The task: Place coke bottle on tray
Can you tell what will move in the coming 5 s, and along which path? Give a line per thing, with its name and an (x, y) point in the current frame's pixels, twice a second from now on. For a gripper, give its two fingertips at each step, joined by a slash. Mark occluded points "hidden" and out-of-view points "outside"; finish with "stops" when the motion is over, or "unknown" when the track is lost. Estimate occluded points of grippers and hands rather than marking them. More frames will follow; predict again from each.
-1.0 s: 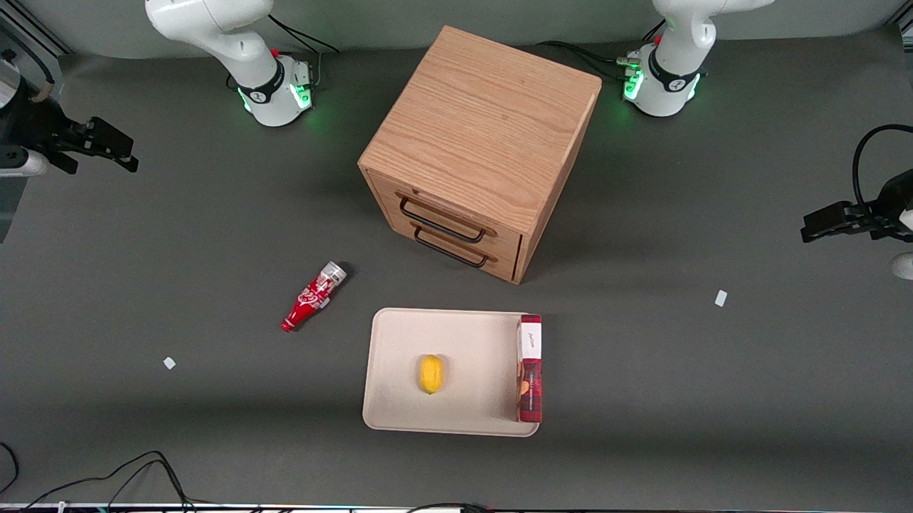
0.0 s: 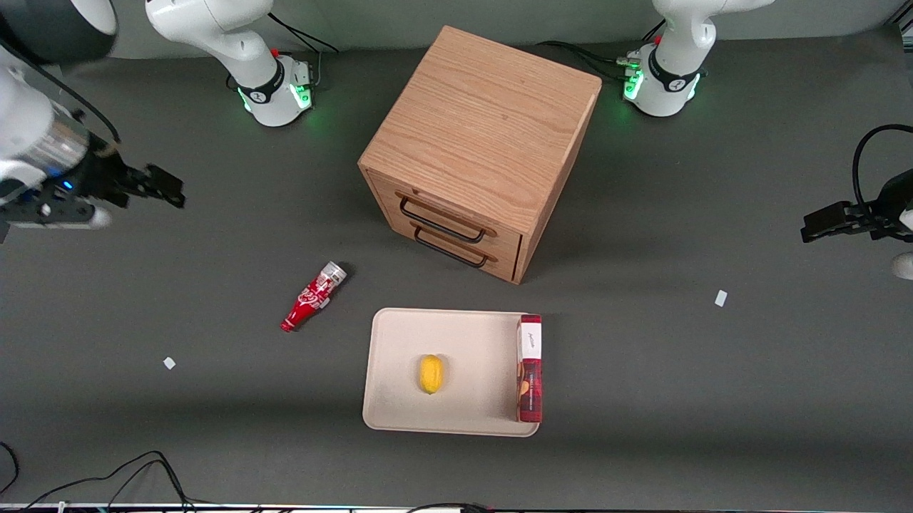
red coke bottle: (315, 295) (315, 295) (315, 295) (315, 295) (314, 294) (312, 294) (298, 300) (286, 316) (352, 367) (382, 381) (390, 383)
gripper: (130, 203)/(182, 204) (232, 255)/(270, 270) (286, 270)/(315, 289) (297, 281)/(324, 299) (304, 287)/(324, 299) (307, 289)/(323, 300) (295, 294)/(315, 304) (276, 312)/(302, 318) (342, 367)/(368, 365) (371, 379)/(394, 376) (378, 383)/(402, 381)

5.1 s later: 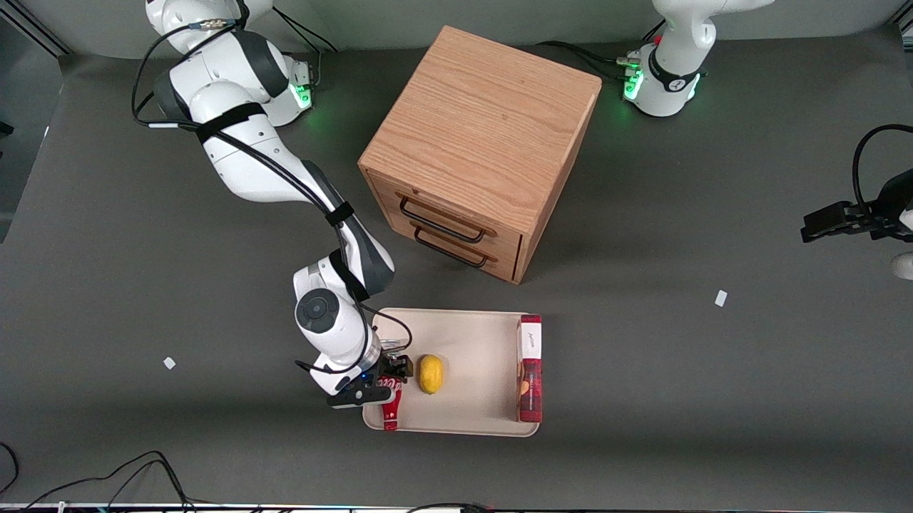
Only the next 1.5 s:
gripper: (374, 384)/(405, 381) (367, 388)/(406, 384) (300, 366)/(345, 364) (203, 303)/(250, 303)

